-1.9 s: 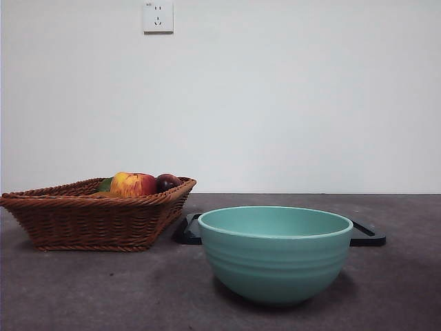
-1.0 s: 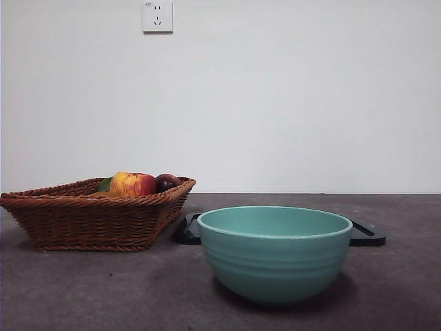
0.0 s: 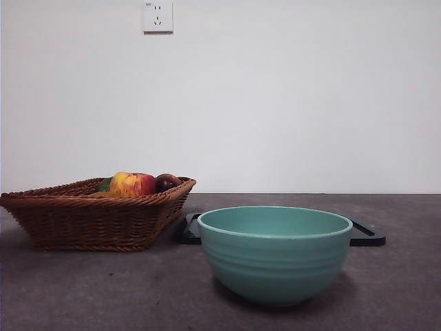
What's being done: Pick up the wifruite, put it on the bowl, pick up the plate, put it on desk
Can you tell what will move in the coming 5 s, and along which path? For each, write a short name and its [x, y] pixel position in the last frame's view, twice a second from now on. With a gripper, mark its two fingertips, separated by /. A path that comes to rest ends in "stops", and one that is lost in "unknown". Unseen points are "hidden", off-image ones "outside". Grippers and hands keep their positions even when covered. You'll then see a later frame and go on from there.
brown kiwi fruit: [103, 207] [103, 207] [103, 207] [103, 207] [103, 207] [103, 207] [139, 110] [227, 140] [262, 211] [274, 246] [277, 249]
left gripper: outside outside outside [21, 65]/[72, 27] [58, 151]/[108, 136] [85, 203]/[124, 201] [118, 103]/[163, 99] [206, 129]/[258, 127] [242, 205]/[293, 207] [256, 214]/[310, 214] [219, 92]/[268, 67]
right gripper: outside [425, 1]/[430, 2] [431, 27]/[440, 55] [431, 27]/[440, 55] [431, 27]/[440, 55] [431, 27]/[440, 55] [431, 27]/[440, 55] [436, 31]/[440, 59] [438, 32]/[440, 60] stops

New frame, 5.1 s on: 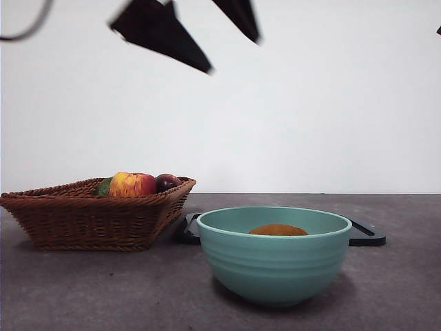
brown kiwi fruit: [277, 249] [277, 249] [277, 249] [277, 249] [277, 249] [277, 249] [275, 248] [257, 207] [286, 163] [272, 179] [269, 198]
teal ribbed bowl: [274, 254] [274, 254] [274, 254] [274, 254] [274, 254] [274, 254] [273, 253] [254, 211] [281, 167] [267, 182] [264, 201]
left gripper: [210, 70]/[258, 41] [93, 25]/[136, 0] [54, 65]/[86, 0] stops
right gripper: [439, 33]/[440, 61] [439, 33]/[440, 61] [437, 34]/[440, 63] [430, 53]/[439, 87] [360, 114]/[404, 148] [328, 183]/[369, 197] [322, 223]/[338, 224] [299, 196]/[310, 194] [318, 156]/[326, 156] [300, 173]/[306, 173] [296, 191]/[302, 191]

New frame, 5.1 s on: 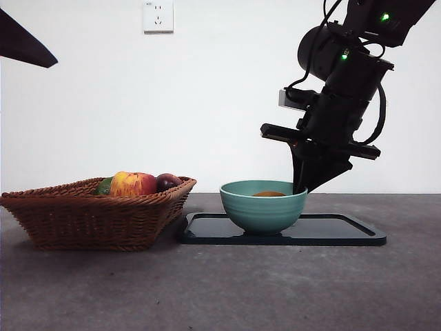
left gripper: [54, 65]/[86, 0] [54, 65]/[86, 0] [54, 65]/[86, 0] [54, 65]/[86, 0] [54, 65]/[86, 0] [54, 65]/[86, 0] [54, 65]/[86, 0] [56, 63]/[88, 0] [76, 48]/[108, 0] [144, 58]/[176, 26] [215, 102]/[246, 82]
right gripper: [295, 196]/[302, 197] [289, 194]/[309, 197] [299, 138]/[320, 142] [329, 52]/[351, 61] [378, 1]/[399, 11] [413, 19]/[431, 45] [421, 22]/[438, 51] stops

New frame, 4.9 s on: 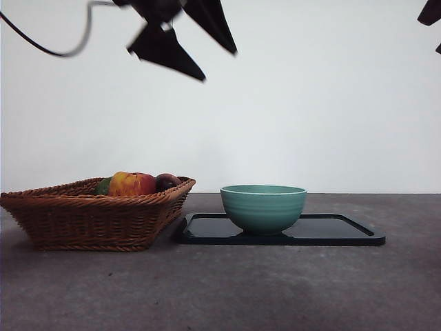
brown kiwi fruit: hidden hidden hidden hidden hidden [274, 90] hidden [118, 6] [99, 128] [103, 198] [102, 201]
left gripper: [204, 79]/[235, 53] [242, 158]/[274, 152] [253, 182]/[283, 183] [259, 198]/[286, 199] [261, 211]/[284, 211] [259, 114]/[287, 110] outside [101, 0]/[141, 0] [78, 119]/[119, 119] [85, 196]/[125, 198] [71, 203]/[121, 201]
right gripper: [421, 22]/[438, 51] [426, 25]/[440, 54] [431, 28]/[440, 57] [431, 28]/[440, 57] [431, 28]/[440, 57] [431, 28]/[440, 57] [431, 28]/[440, 57] [431, 28]/[440, 57] [425, 24]/[440, 53] [424, 24]/[440, 53] [420, 21]/[436, 50]

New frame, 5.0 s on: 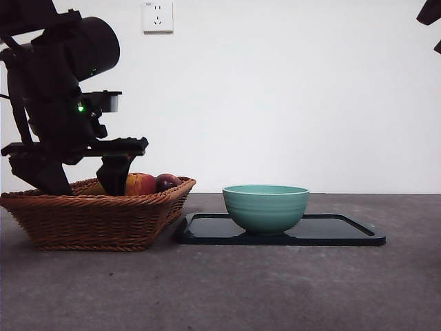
teal ribbed bowl: [266, 209] [266, 209] [266, 209] [266, 209] [266, 209] [266, 209] [267, 204] [268, 189] [291, 92] [282, 145] [281, 234]
left gripper: [70, 203]/[121, 201] [62, 74]/[107, 49] [51, 41]/[86, 0] stops
right gripper: [420, 21]/[436, 50] [418, 21]/[435, 50] [418, 21]/[435, 50] [390, 28]/[416, 57] [326, 75]/[362, 97] [291, 156]/[325, 166] [289, 193]/[315, 199] [301, 178]/[308, 178] [329, 77]/[340, 80] [321, 120]/[336, 122] [321, 205]/[335, 205]

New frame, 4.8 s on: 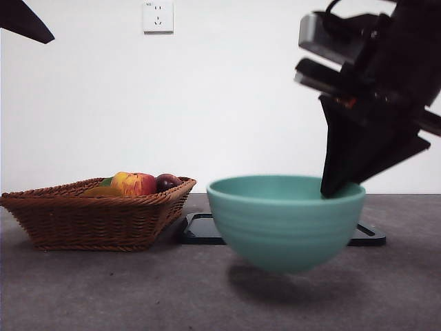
teal ribbed bowl: [285, 222] [273, 253] stops
left gripper: [51, 41]/[86, 0] [51, 41]/[86, 0] [51, 41]/[86, 0] [51, 41]/[86, 0] [51, 41]/[86, 0] [58, 21]/[70, 5] [61, 15]/[66, 7] outside outside outside outside
right gripper: [325, 194]/[339, 195] [314, 223]/[329, 221] [300, 189]/[329, 194] [312, 99]/[345, 120] [335, 32]/[365, 69] [350, 34]/[362, 49] [345, 31]/[352, 38] stops

